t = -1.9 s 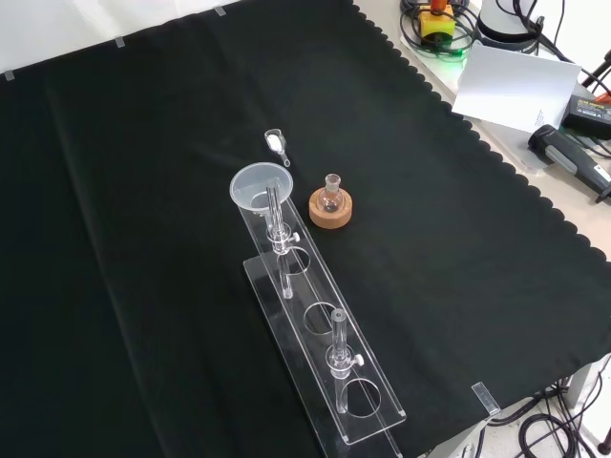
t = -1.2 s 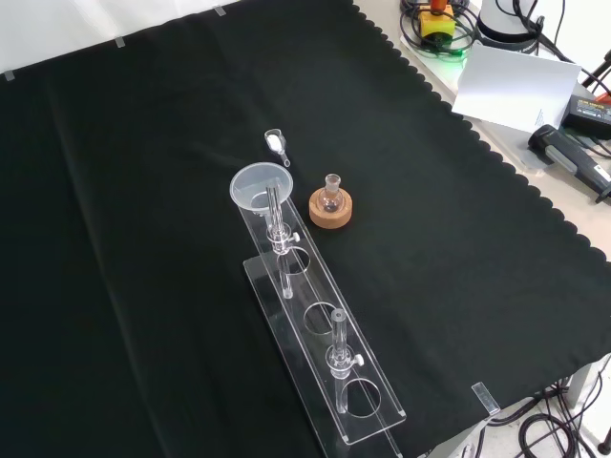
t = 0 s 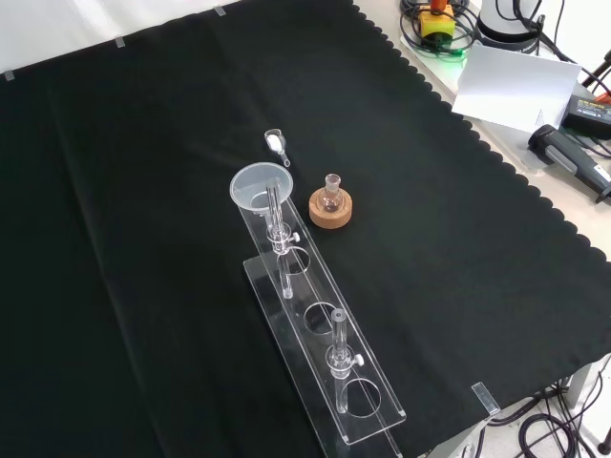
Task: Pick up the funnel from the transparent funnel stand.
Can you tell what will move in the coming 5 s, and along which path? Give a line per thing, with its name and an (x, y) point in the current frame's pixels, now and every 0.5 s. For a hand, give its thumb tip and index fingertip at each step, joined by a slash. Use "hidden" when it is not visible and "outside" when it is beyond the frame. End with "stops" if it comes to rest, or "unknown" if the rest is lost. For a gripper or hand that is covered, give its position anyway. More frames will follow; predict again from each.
white five-fingered robot hand: outside (366, 9)/(246, 0) (354, 49)/(231, 19) (334, 73)/(210, 47) (314, 98)/(188, 75) (304, 107)/(178, 88) (313, 149)/(193, 143) (317, 164)/(200, 161) (320, 180)/(209, 180) (321, 193)/(214, 196) (320, 199)/(212, 202)

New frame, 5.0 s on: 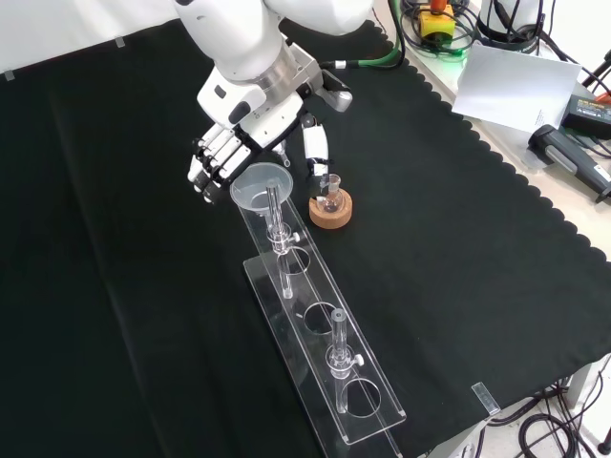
translucent plastic funnel: (262, 191) (262, 191) (262, 191) (262, 191) (262, 191) (259, 192) (255, 191) (254, 190) (254, 189) (254, 182) (254, 172)
white five-fingered robot hand: (320, 199)/(212, 202) (317, 200)/(208, 204) (316, 204)/(209, 209) (312, 205)/(204, 209) (307, 206)/(201, 209) (300, 208)/(202, 208) (292, 206)/(206, 204) (288, 204)/(210, 202) (287, 203)/(212, 201) (287, 198)/(213, 192) (287, 190)/(211, 179)

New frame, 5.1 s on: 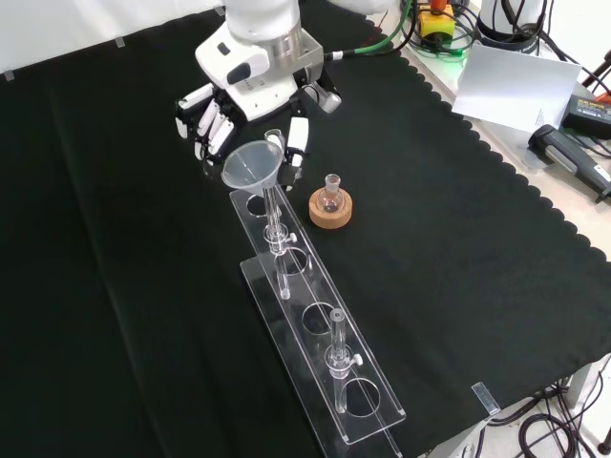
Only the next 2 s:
translucent plastic funnel: (254, 170) (253, 151) (254, 136) (256, 132) (258, 129)
white five-fingered robot hand: (286, 188)/(211, 177) (285, 171)/(208, 153) (286, 157)/(209, 135) (289, 153)/(211, 132) (292, 150)/(213, 129)

